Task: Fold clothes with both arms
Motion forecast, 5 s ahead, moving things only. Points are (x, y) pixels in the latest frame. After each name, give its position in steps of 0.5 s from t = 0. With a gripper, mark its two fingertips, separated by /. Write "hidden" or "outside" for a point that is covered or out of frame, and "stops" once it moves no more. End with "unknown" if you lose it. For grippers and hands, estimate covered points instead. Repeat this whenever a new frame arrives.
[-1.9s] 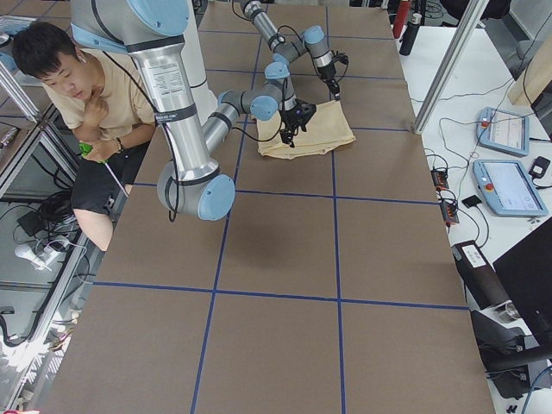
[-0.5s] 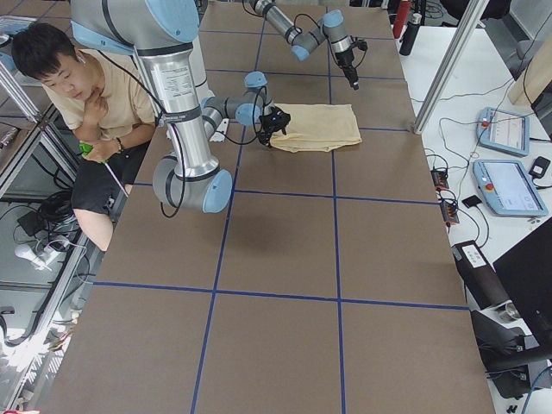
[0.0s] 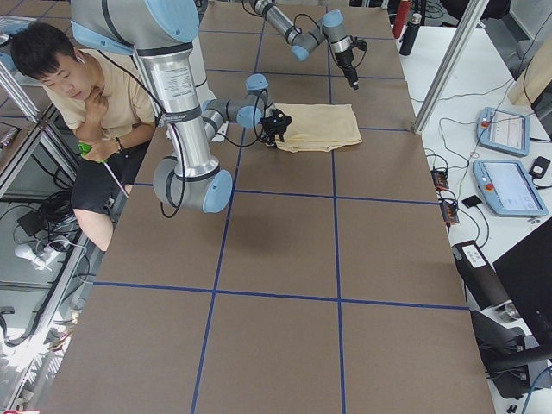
robot's left gripper: (353, 87)/(356, 90) (353, 87)/(356, 90) (346, 83)/(349, 85) (307, 88)/(311, 88) (278, 100)/(282, 101) (273, 104)/(277, 105) (269, 106)/(272, 107) (270, 107)/(270, 107) (262, 98)/(263, 98) (260, 82)/(260, 82) (299, 87)/(299, 87)
robot's right gripper: (282, 142)/(276, 148) (280, 144)/(278, 146) (279, 141)/(278, 142) (278, 141)/(278, 142) (278, 141)/(277, 141) (278, 140)/(277, 141) (278, 140)/(277, 140) (278, 139)/(277, 139) (272, 137)/(272, 138) (271, 125)/(270, 125) (316, 123)/(316, 123)

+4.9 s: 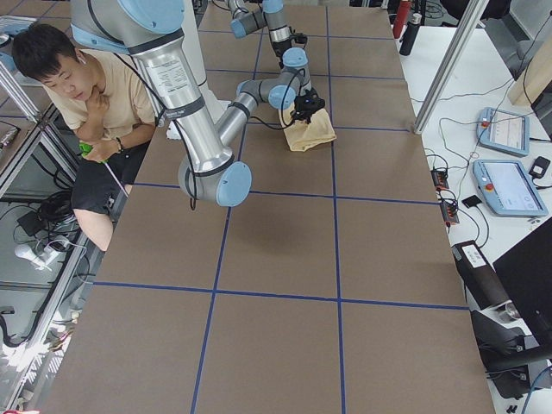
robot's left gripper: (290, 85)/(290, 85) (316, 92)/(317, 92) (332, 89)/(336, 91) (335, 83)/(341, 85) (343, 69)/(348, 71) (345, 64)/(350, 66) (345, 65)/(350, 66) (346, 64)/(349, 66) (344, 55)/(345, 59) (341, 35)/(339, 40) (336, 10)/(331, 15)
robot's right gripper: (306, 123)/(305, 123) (330, 127)/(329, 127) (354, 126)/(345, 133) (353, 116)/(339, 128) (317, 116)/(311, 122) (309, 122)/(309, 122) (333, 128)/(333, 128) (356, 124)/(356, 124) (362, 138)/(362, 138) (356, 163)/(354, 171) (332, 194)/(332, 217)

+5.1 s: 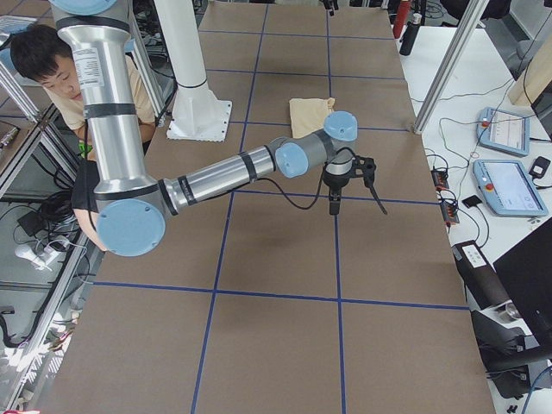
robot's left gripper: (333, 5)/(329, 11) outside/(316, 0) outside stops
robot's right gripper: (327, 204)/(327, 228) (308, 225)/(309, 251) (301, 230)/(302, 257) (300, 241)/(301, 268) (300, 242)/(302, 268) (299, 243)/(300, 270) (298, 241)/(300, 267) (299, 237)/(300, 263) (300, 237)/(301, 263) stops

